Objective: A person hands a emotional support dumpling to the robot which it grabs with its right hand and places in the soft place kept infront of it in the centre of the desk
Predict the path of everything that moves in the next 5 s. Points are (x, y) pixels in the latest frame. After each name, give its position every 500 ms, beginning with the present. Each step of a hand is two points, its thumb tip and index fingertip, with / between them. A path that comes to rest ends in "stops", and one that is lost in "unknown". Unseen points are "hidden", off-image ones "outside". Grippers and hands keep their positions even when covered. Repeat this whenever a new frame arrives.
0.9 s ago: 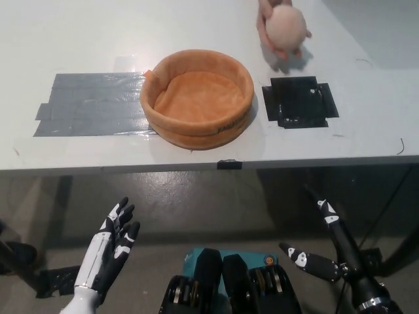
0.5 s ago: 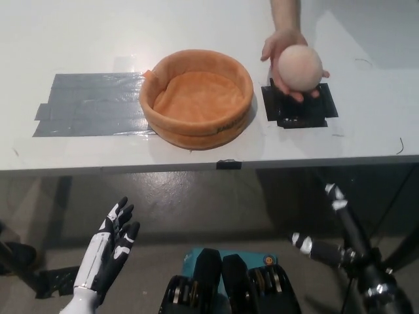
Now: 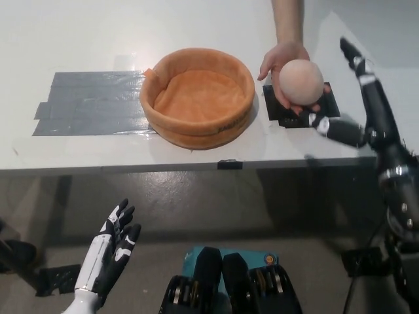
pale pink plush dumpling: (301, 82) (304, 72) (308, 66) (308, 67) (313, 91) (319, 92) (317, 50) (284, 19) (232, 20) (200, 54) (199, 82)
left robot hand: (138, 226)/(126, 200) (137, 224)/(126, 199) (137, 224)/(126, 198) (137, 221)/(126, 196) (136, 219)/(126, 194) (135, 216)/(126, 191) (135, 215)/(126, 190) (135, 215)/(126, 190) (135, 213)/(127, 188) (136, 207)/(129, 181) (138, 204)/(131, 177)
right robot hand: (301, 114)/(342, 39) (285, 97)/(310, 27) (284, 88)/(304, 20) (285, 76)/(299, 29) (298, 78)/(310, 60) (312, 69)/(315, 53) (318, 17)/(319, 10) (283, 2)/(288, 0) (231, 0)/(237, 0) (194, 25)/(205, 8) (176, 57)/(197, 13)
human hand: (260, 78)/(288, 107) (260, 70)/(285, 98) (264, 63)/(292, 101) (265, 60)/(292, 105) (264, 71)/(289, 115) (266, 72)/(289, 110) (272, 58)/(280, 77) outside outside outside outside

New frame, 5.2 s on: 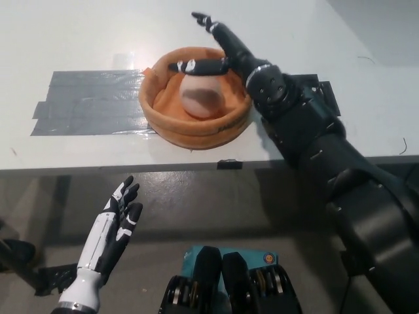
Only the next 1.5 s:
left robot hand: (139, 204)/(132, 177) (142, 201)/(132, 175) (142, 190)/(135, 166) (145, 193)/(135, 167)
right robot hand: (170, 67)/(193, 14) (215, 0)/(244, 0) (260, 102)/(299, 48) (295, 193)/(327, 124)

